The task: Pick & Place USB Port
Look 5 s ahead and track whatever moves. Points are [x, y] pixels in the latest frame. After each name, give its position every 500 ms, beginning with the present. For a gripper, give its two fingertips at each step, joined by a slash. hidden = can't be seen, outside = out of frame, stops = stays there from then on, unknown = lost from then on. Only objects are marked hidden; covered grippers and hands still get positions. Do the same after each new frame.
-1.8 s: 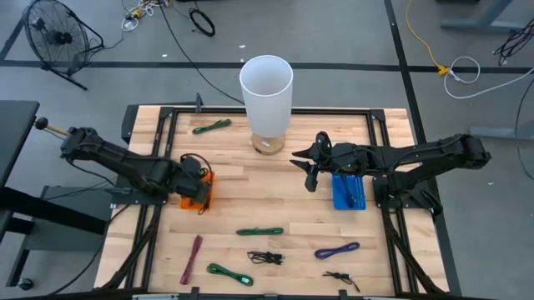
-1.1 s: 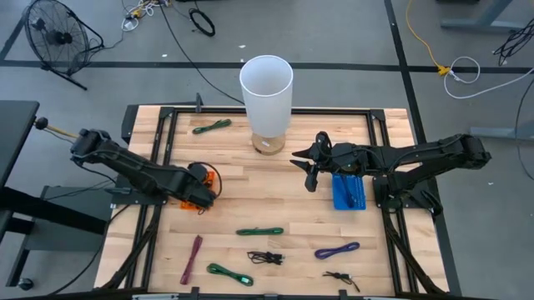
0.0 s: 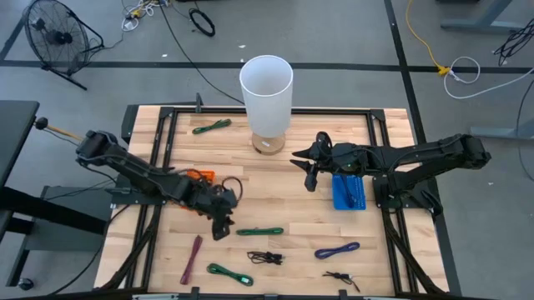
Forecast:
green coiled cable: [259, 231] [259, 231] [259, 229] [259, 227] [267, 208] [273, 170] [277, 143] [292, 150] [293, 149] [306, 159] [327, 176]
robot's left gripper: [233, 214]/[235, 224] [243, 222]/[244, 232] [246, 224]/[246, 234] [245, 228]/[246, 235] [252, 222]/[252, 223] [256, 172]/[257, 173] [267, 156]/[267, 158] [278, 163]/[278, 164] [277, 158]/[278, 162] [269, 154]/[270, 159] [267, 155]/[268, 160]
robot's right gripper: [290, 160]/[292, 154] [290, 160]/[292, 154] [290, 160]/[292, 154] [290, 160]/[292, 154] [290, 161]/[292, 155] [291, 159]/[294, 153] [286, 155]/[288, 149] [284, 154]/[287, 142] [286, 145]/[287, 144] [309, 150]/[310, 149] [342, 179]/[342, 178]

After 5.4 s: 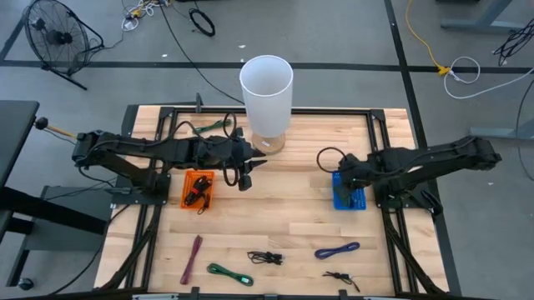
robot's right gripper: [342, 186]/[342, 185] [340, 191]/[342, 190] [338, 184]/[344, 180] [340, 180]/[345, 177] [346, 179]/[351, 177] [355, 177]/[359, 175] [353, 174]/[357, 173] [351, 173]/[355, 171] [346, 181]/[350, 179] [341, 190]/[344, 188] [341, 196]/[341, 195]

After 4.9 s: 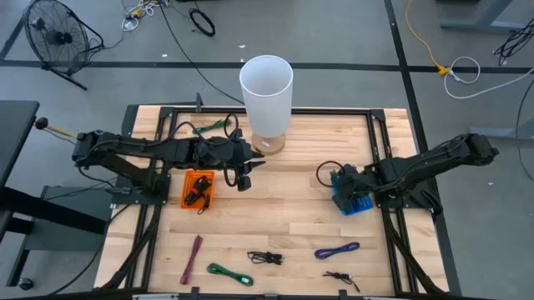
robot's right gripper: [340, 195]/[341, 194] [348, 202]/[348, 202] [349, 212]/[349, 212] [339, 211]/[339, 211] [338, 209]/[338, 209] [336, 213]/[336, 213] [331, 253]/[331, 253] [328, 256]/[328, 256] [322, 263]/[323, 259] [322, 260]/[325, 250] [322, 260]/[325, 249]

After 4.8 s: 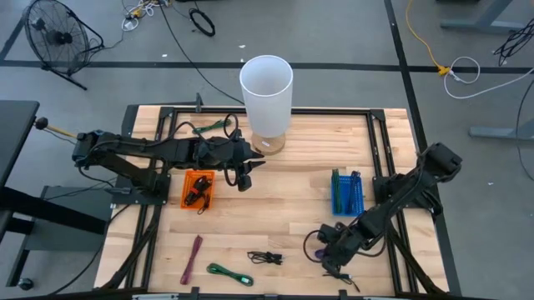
purple coiled cable: [337, 250] [338, 251] [336, 251] [333, 245] [332, 212] [341, 194] stops
robot's right gripper: [321, 261]/[325, 251] [322, 259]/[326, 249] [325, 254]/[325, 254] [320, 241]/[320, 241] [322, 198]/[322, 198] [334, 179]/[334, 179] [343, 173]/[343, 173] [344, 176]/[346, 176] [344, 172]/[351, 170] [324, 223]/[327, 217] [337, 262]/[340, 258]

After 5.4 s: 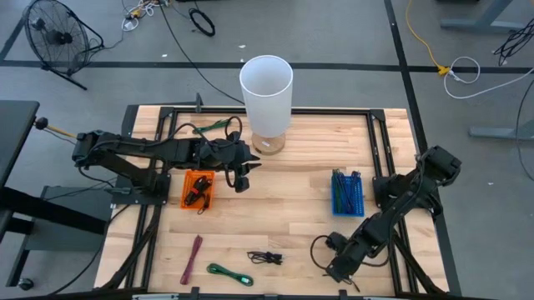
small black USB cable: [341, 278] [341, 278] [341, 278] [340, 277] [328, 250] [305, 185] [292, 163] [281, 159] [278, 158] [277, 160] [277, 163]
robot's left gripper: [260, 159]/[261, 164] [260, 160]/[261, 165] [260, 159]/[261, 165] [260, 160]/[261, 165] [261, 159]/[262, 164] [271, 157]/[272, 162] [274, 155]/[274, 160] [275, 156]/[275, 162] [275, 155]/[275, 160] [274, 154]/[275, 159] [274, 160]/[274, 161]
robot's right gripper: [335, 272]/[340, 267] [337, 278]/[344, 270] [338, 281]/[343, 274] [339, 279]/[340, 278] [325, 250]/[325, 249] [304, 185]/[304, 185] [291, 157]/[291, 157] [279, 156]/[279, 156] [275, 158]/[275, 157] [275, 166]/[275, 166] [275, 163]/[275, 162]

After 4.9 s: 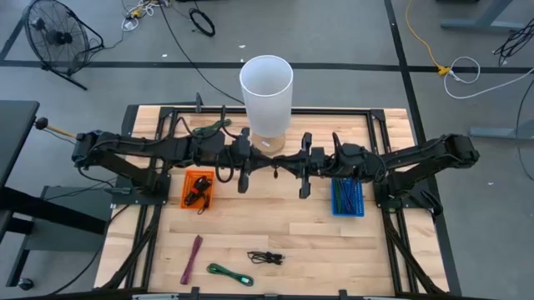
small black USB cable: [277, 163] [273, 159] [255, 156] [223, 166] [205, 181] [203, 185] stops
robot's left gripper: [274, 160]/[274, 161] [273, 158]/[273, 158] [261, 155]/[261, 155] [210, 167]/[210, 167] [194, 186]/[194, 186] [191, 189]/[192, 190] [193, 178]/[196, 181] [194, 135]/[197, 139] [200, 118]/[201, 121] [199, 111]/[201, 114] [206, 124]/[208, 126]
robot's right gripper: [275, 163]/[275, 163] [274, 160]/[275, 155] [280, 158]/[284, 147] [287, 157]/[291, 148] stops

